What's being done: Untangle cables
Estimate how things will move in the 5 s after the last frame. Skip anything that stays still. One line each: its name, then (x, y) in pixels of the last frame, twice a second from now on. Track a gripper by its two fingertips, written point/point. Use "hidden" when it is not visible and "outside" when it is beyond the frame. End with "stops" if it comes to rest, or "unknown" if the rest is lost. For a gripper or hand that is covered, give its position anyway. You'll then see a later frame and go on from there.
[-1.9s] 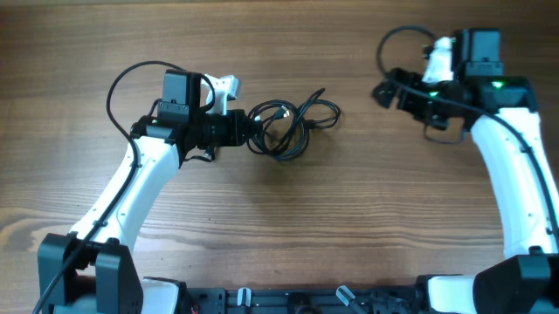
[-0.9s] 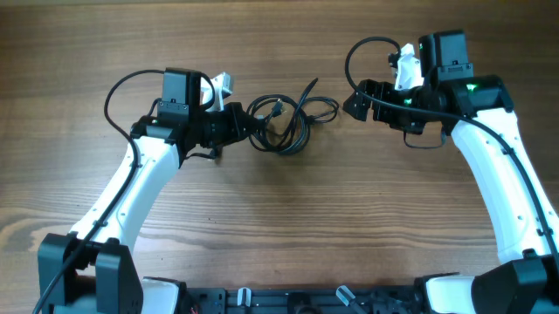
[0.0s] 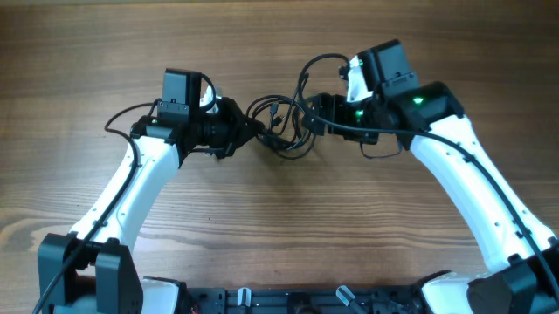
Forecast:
thick black cable: (284, 122) (286, 123) (286, 127) (290, 129) (293, 124) (299, 131) (307, 121) (300, 121) (294, 127) (289, 133) (296, 121)
thin black cable: (288, 126) (291, 128) (291, 132) (299, 145) (297, 134) (300, 143) (289, 143) (279, 148) (278, 151) (278, 154) (293, 140)
black USB cable: (290, 128) (292, 131) (292, 135) (300, 150) (295, 137) (299, 147) (287, 148) (274, 153) (274, 155) (274, 157) (295, 145)
robot's left gripper: (262, 128)/(262, 127) (266, 129)/(267, 129) (264, 128)/(264, 128) (258, 127)/(258, 127) (257, 124)/(257, 123) (260, 134)/(260, 133) (256, 115)/(256, 115) (253, 123)/(254, 123) stops
robot's right gripper: (304, 122)/(338, 129) (297, 122)/(326, 129) (309, 127)/(309, 127) (306, 150)/(307, 150) (335, 97)/(335, 97) (380, 101)/(381, 102) (375, 108)/(380, 109) (360, 102)/(391, 112) (303, 120)/(327, 125) (290, 118)/(304, 124) (300, 104)/(300, 104)

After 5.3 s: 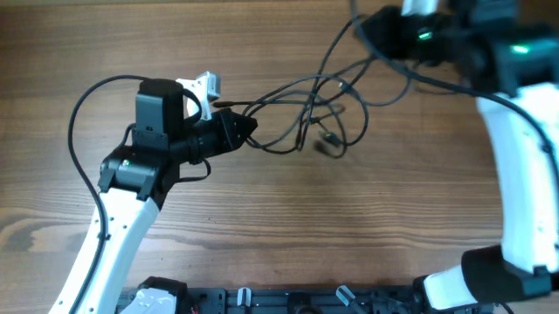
thick black cable: (311, 103) (303, 116) (295, 128) (291, 137) (292, 139) (294, 141) (294, 141) (294, 141) (297, 140) (309, 131) (317, 94)
thin black cable: (318, 120) (300, 132) (283, 143) (273, 150) (273, 150) (273, 150) (273, 150) (273, 150) (275, 145) (284, 132) (303, 121)
black USB cable: (325, 127) (307, 137) (290, 146) (279, 152) (279, 152) (279, 152) (279, 152) (279, 152) (281, 150) (292, 142) (317, 140)
robot's left gripper: (253, 123)/(254, 123) (251, 117)/(251, 117) (216, 141)/(221, 139) (250, 137)/(263, 134) (240, 134)/(278, 125) (179, 144)/(208, 119) (171, 144)/(192, 125) (158, 135)/(175, 117) (155, 138)/(170, 118) (180, 137)/(195, 122) (198, 132)/(224, 115)
robot's right gripper: (360, 28)/(360, 28) outside (521, 2)/(521, 2) (428, 26)/(429, 26) (369, 36)/(396, 40) (293, 77)/(321, 75) (240, 128)/(262, 121) (236, 149)/(248, 148) (242, 147)/(242, 147) (324, 84)/(325, 84) (305, 27)/(305, 27)

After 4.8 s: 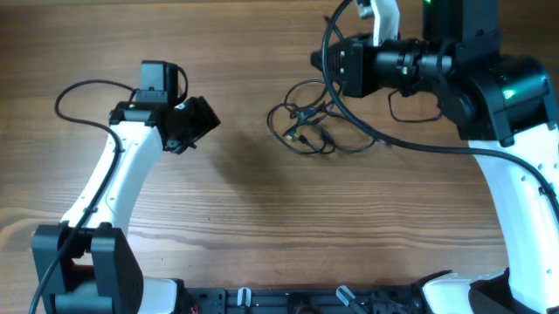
thick black cable: (330, 112) (297, 66) (290, 118) (284, 131) (283, 133) (283, 131) (286, 121) (299, 96) (303, 85) (305, 77) (298, 79)
thin black cable: (304, 115) (301, 131) stops
black USB cable: (314, 129) (321, 155) stops
robot's left gripper: (195, 135)/(218, 118) (198, 133)/(225, 115) (198, 133)/(225, 115) (204, 133)/(232, 119) (220, 130)/(241, 128) (230, 140)/(243, 145) (241, 158)/(241, 158) (251, 90)/(251, 90) (286, 66)/(287, 66) (291, 60)/(291, 60) (282, 59)/(282, 59)
robot's right gripper: (310, 57)/(310, 57) outside (344, 33)/(345, 33) (329, 53)/(329, 53) (330, 53)/(331, 53) (331, 54)/(331, 54) (339, 57)/(339, 57) (380, 58)/(380, 58) (347, 75)/(347, 75) (309, 91)/(312, 87) (304, 97)/(311, 86)

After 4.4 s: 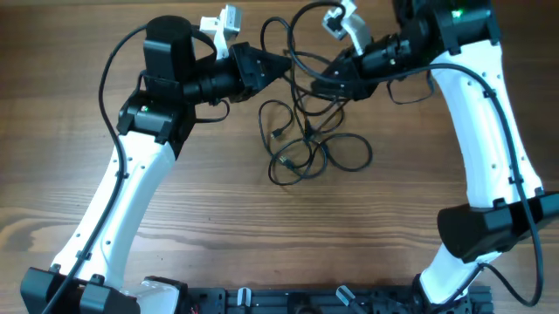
thick black cable: (306, 77) (300, 79) (294, 81) (290, 80) (335, 78) (447, 42) (512, 88) (528, 110) (533, 113) (530, 111) (528, 110)
robot's left gripper: (289, 63)/(289, 63) (282, 59)/(282, 59) (281, 62)/(281, 62) (282, 57)/(282, 57) (266, 75)/(282, 56) (236, 105)/(263, 83) (240, 112)/(272, 94) stops
robot's right gripper: (313, 88)/(314, 86) (305, 97)/(312, 86) (298, 91)/(304, 80) (280, 96)/(280, 96) (324, 61)/(324, 61) outside (550, 37)/(551, 38) outside (549, 101)/(551, 104) (532, 84)/(557, 119) (518, 93)/(542, 128)

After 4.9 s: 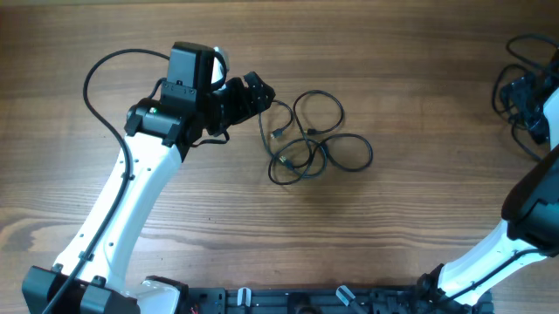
thin black cable: (301, 131) (301, 131) (301, 131) (301, 131) (301, 131) (305, 129) (301, 113) (316, 98) (292, 80) (252, 87) (257, 85)
black USB cable: (321, 155) (321, 155) (321, 155) (321, 155) (321, 155) (320, 155) (312, 155) (307, 169) (303, 160) stops
robot's left gripper: (240, 111)/(273, 93) (240, 111)/(273, 93) (220, 120)/(255, 105) (273, 112)/(299, 107) (293, 130)/(312, 127) (311, 133)/(311, 133) (305, 113)/(306, 113) (306, 105)/(306, 105) (270, 89)/(270, 89) (245, 89)/(245, 89) (258, 73)/(258, 72)
robot's right gripper: (516, 96)/(540, 130) (535, 38)/(557, 78) (372, 66)/(408, 77) (381, 73)/(421, 84) (382, 74)/(422, 86) (382, 75)/(422, 88) (382, 76)/(422, 88) (384, 77)/(424, 90) (383, 80)/(424, 92) (352, 88)/(390, 93) (330, 93)/(353, 89)

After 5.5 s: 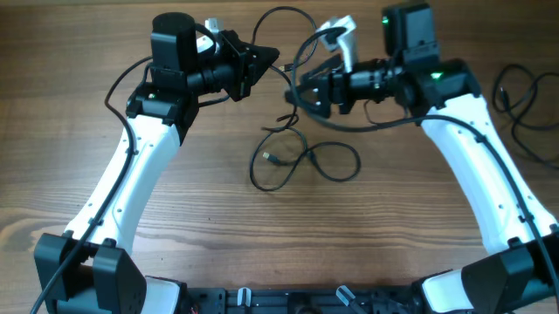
thin black cable: (285, 66) (270, 96) (288, 78) (323, 79) (408, 89) (494, 99) (545, 105) stops
robot's left gripper: (278, 54)/(278, 54) (287, 55)/(287, 52) (287, 57)/(287, 52) (283, 79)/(293, 52) (271, 91)/(292, 65) (271, 92)/(291, 66) (269, 92)/(290, 65) (261, 97)/(285, 71) (222, 128)/(259, 112) (175, 140)/(212, 117) (168, 139)/(204, 114)
robot's right gripper: (285, 98)/(298, 82) (282, 96)/(286, 91) (284, 88)/(284, 88) (321, 56)/(321, 56) (468, 16)/(469, 16) outside outside outside (443, 19)/(469, 49) (326, 115)/(359, 119) (294, 155)/(327, 158)

